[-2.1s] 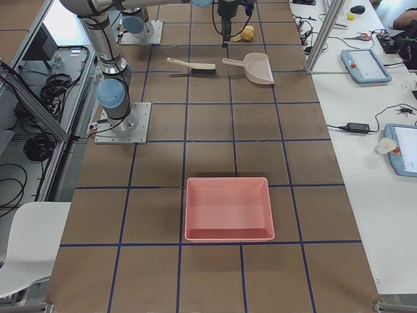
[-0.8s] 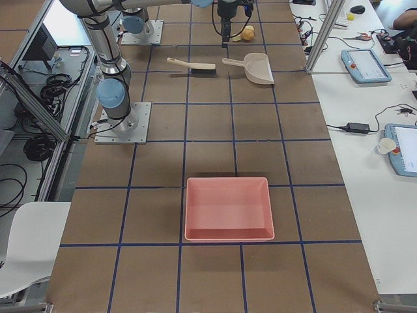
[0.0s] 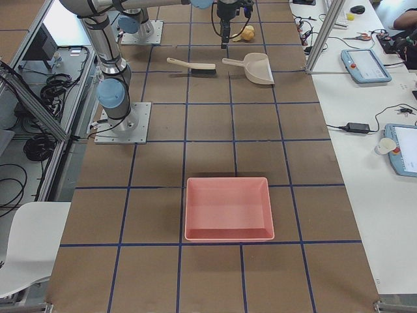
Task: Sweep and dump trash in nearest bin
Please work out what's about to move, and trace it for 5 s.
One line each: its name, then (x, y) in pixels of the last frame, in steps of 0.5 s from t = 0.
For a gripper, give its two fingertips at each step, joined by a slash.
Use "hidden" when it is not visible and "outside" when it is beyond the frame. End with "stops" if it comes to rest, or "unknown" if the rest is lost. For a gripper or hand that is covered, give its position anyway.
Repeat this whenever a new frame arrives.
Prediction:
beige dustpan: (255, 68) (255, 68) (255, 68) (255, 68) (255, 68) (255, 68) (255, 70) (260, 60) (265, 47) (270, 35) (264, 26)
robot's left gripper: (237, 8)/(236, 16) (240, 29)/(239, 38) (237, 49)/(236, 58) (234, 59)/(232, 67) (229, 60)/(228, 68) (228, 60)/(228, 68) (229, 62)/(228, 68) (232, 60)/(232, 64) (239, 46)/(240, 49) (244, 29)/(244, 31) (241, 12)/(240, 14)
robot's right gripper: (223, 35)/(224, 48) (223, 35)/(224, 48) (222, 36)/(224, 49) (222, 36)/(224, 49) (222, 36)/(225, 49) (222, 36)/(225, 49) (222, 36)/(225, 49) (222, 36)/(225, 49) (223, 37)/(226, 50) (214, 36)/(216, 49) (205, 38)/(206, 50)

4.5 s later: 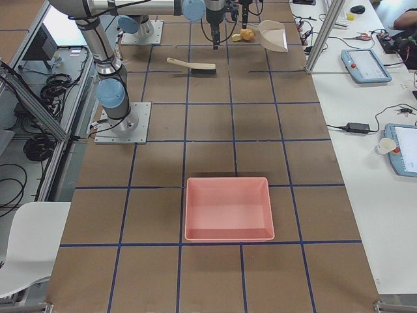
beige hand brush: (196, 67) (196, 67) (196, 67) (196, 67) (196, 67) (196, 67) (196, 67) (196, 66) (196, 66) (202, 62) (210, 57)
beige dustpan: (270, 35) (264, 26) (258, 17) (251, 9) (245, 8) (243, 9) (243, 11) (243, 13) (244, 15) stops
robot's left gripper: (244, 29)/(244, 31) (241, 12)/(240, 14) outside/(234, 1) outside outside outside outside outside outside stops
robot's right gripper: (214, 36)/(216, 49) (205, 39)/(206, 50) (194, 46)/(193, 57) (185, 54)/(184, 65) (182, 60)/(180, 71) (181, 60)/(180, 71) (180, 61)/(179, 71) (180, 62)/(179, 68) (180, 63)/(180, 67) (185, 61)/(185, 64) (194, 54)/(193, 57)

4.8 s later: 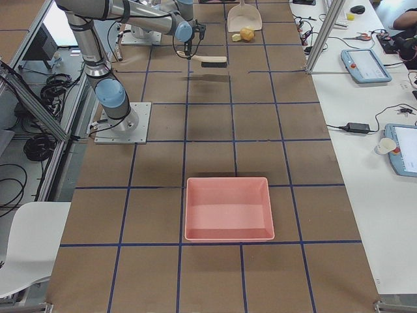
beige hand brush: (207, 60) (216, 53) (225, 46) (230, 41) (232, 38) (234, 35) (236, 31) (238, 27) (240, 22) (241, 15) (242, 12)
round orange bread roll: (247, 35) (247, 35) (247, 35) (247, 35) (247, 35) (247, 32) (249, 28) (250, 24) stops
small golden pastry: (249, 29) (249, 30) (249, 30) (249, 30) (249, 30) (249, 28) (250, 23) (252, 18) stops
robot's right gripper: (190, 57)/(189, 60) (202, 50)/(201, 53) (211, 37)/(209, 40) (215, 29)/(212, 31) (218, 28)/(215, 30) (219, 29)/(217, 31) (219, 29)/(217, 31) (221, 26)/(221, 29) (224, 23)/(226, 26) (226, 20)/(228, 22) (226, 15)/(227, 17)

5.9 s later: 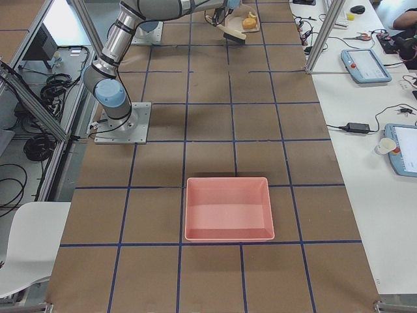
beige hand brush: (231, 33) (231, 29) (234, 23) (236, 19) (234, 22) (232, 24) (233, 29) (235, 35) (236, 42) (224, 51) (219, 57)
robot's left gripper: outside outside outside outside (239, 0)/(235, 0) (239, 1)/(235, 1) (239, 2)/(235, 2) (239, 2)/(235, 2) (238, 3)/(234, 3) outside outside
robot's right gripper: (216, 24)/(215, 27) (215, 22)/(214, 25) (219, 20)/(219, 23) (220, 18)/(221, 21) (218, 18)/(218, 21) (216, 23)/(216, 26) (216, 23)/(217, 26) (221, 28)/(222, 31) (221, 38)/(221, 40) (208, 45)/(207, 48) (201, 55)/(201, 58)

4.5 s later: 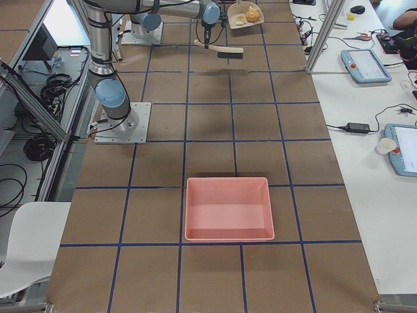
beige hand brush: (223, 51) (218, 57) (214, 63) (213, 65) stops
robot's right gripper: (208, 45)/(207, 48) (201, 55)/(201, 58) (198, 61)/(198, 63) (197, 62)/(197, 65) (196, 63)/(196, 66) (196, 61)/(196, 69) (204, 58)/(203, 67) (217, 54)/(217, 64) (226, 47)/(227, 59) (227, 42)/(229, 55) (225, 40)/(228, 53)

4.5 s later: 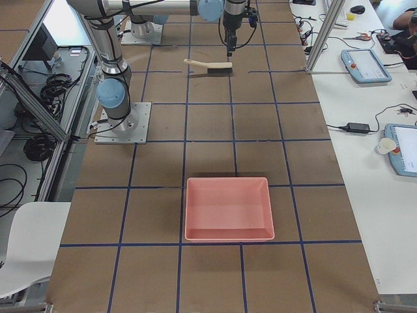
beige dustpan: hidden hidden hidden hidden hidden hidden (264, 20) (266, 33) (267, 46) (266, 58) (265, 63)
robot's left gripper: outside outside outside outside outside outside (242, 1)/(239, 3) (243, 19)/(241, 22) (242, 37)/(241, 41) (240, 50)/(240, 53) (240, 55)/(240, 59)

